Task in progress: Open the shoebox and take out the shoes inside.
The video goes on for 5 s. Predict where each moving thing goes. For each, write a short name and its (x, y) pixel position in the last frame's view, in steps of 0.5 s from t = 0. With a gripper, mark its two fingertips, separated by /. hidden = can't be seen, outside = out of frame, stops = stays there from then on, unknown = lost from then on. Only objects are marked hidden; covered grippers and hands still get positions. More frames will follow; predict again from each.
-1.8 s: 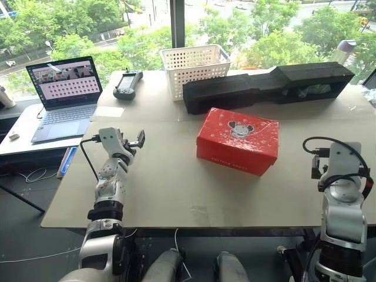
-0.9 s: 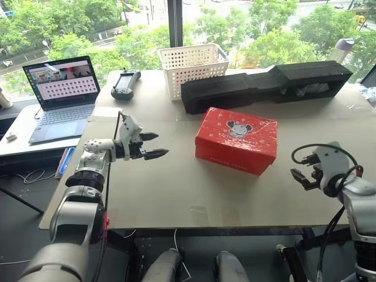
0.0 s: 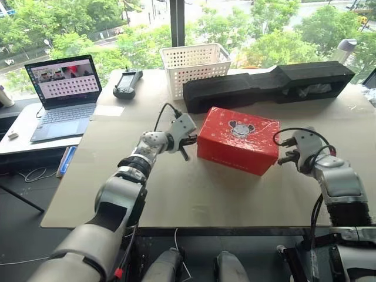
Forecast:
red shoebox: (237, 140) (229, 138) (218, 137) (211, 138) (212, 138) (214, 138) (213, 137) (212, 132) (210, 127) (206, 123) (203, 119)
left gripper: (203, 139)/(201, 136) (194, 143)/(192, 141) (181, 143)/(180, 142) (164, 141)/(162, 140) (151, 150)/(149, 149) (149, 162)/(147, 161) (154, 164)/(152, 162) (156, 168)/(154, 165) (159, 166)/(157, 164) (163, 161)/(161, 159) (169, 160)/(167, 158)
right gripper: (285, 153)/(287, 152) (270, 143)/(271, 141) (256, 138)/(258, 136) (260, 138)/(261, 136) (257, 150)/(258, 148) (230, 169)/(231, 167) (227, 157)/(228, 155) (218, 126)/(219, 125) (212, 109)/(213, 107) (211, 105)/(213, 103) (206, 105)/(207, 103)

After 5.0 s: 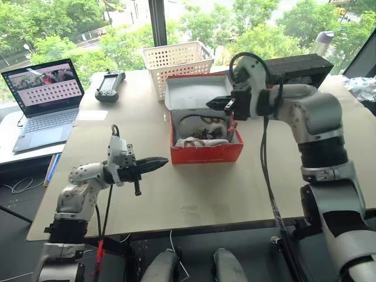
right gripper: (206, 105)/(207, 103) (209, 118)/(207, 113) (213, 131)/(207, 122) (215, 140)/(208, 129) (216, 142)/(210, 131) (216, 144)/(210, 132) (216, 149)/(210, 136) (210, 141)/(204, 129) (209, 145)/(203, 133) (210, 149)/(203, 136) (208, 153)/(203, 140)

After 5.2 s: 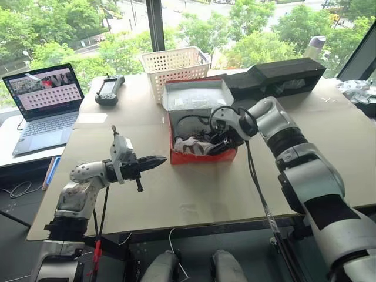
red shoebox: (201, 122) (200, 119) (199, 113) (201, 114) (205, 119) (211, 120) (204, 120) (200, 121) (203, 120) (206, 119) (203, 118)
white sneaker with brown stripes: (199, 148) (199, 142) (193, 122) (193, 112) (196, 107) (298, 72) (317, 134) (309, 137) (312, 136) (314, 136) (310, 136)
white sneaker with brown stripes: (200, 128) (200, 126) hidden hidden (205, 127) (210, 127) (204, 127) (200, 127) (203, 126) stops
right gripper: (206, 154)/(203, 141) (205, 146)/(204, 139) (201, 126)/(200, 122) (202, 117)/(203, 113) (204, 113)/(206, 109) (293, 80)/(295, 78) (311, 132)/(313, 130) (300, 140)/(311, 135) (230, 92)/(237, 86) (201, 133)/(208, 122) (199, 134)/(207, 123)

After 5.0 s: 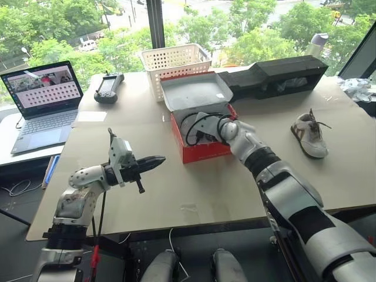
red shoebox: (203, 118) (200, 118) (202, 117) (206, 117) (204, 117) (210, 117) (213, 117) (206, 117) (210, 117) stops
white sneaker with brown stripes: (310, 136) (307, 135) (310, 135) (314, 136) (313, 136) (321, 140) (325, 140) (321, 136) (327, 137) (325, 138) (324, 138)
white sneaker with brown stripes: (204, 126) (203, 126) (205, 106) (236, 91) (291, 112) (300, 129) (304, 131) (293, 128) (297, 130) stops
left gripper: (166, 158)/(164, 156) (165, 159)/(163, 157) (166, 158)/(164, 157) (168, 159)/(166, 157) (172, 162)/(170, 160) (172, 163)/(170, 162) (172, 163)/(170, 162) (172, 163)/(170, 162) (156, 149)/(154, 147) (127, 152)/(126, 151) (104, 155)/(103, 155)
right gripper: (199, 134)/(207, 123) (201, 129)/(204, 126) (206, 110)/(209, 107) (239, 96)/(241, 92) (295, 112)/(297, 109) (298, 128)/(300, 125) (300, 131)/(305, 122) (298, 116)/(303, 111) (265, 102)/(267, 98) (271, 134)/(274, 132) (277, 160)/(278, 159)

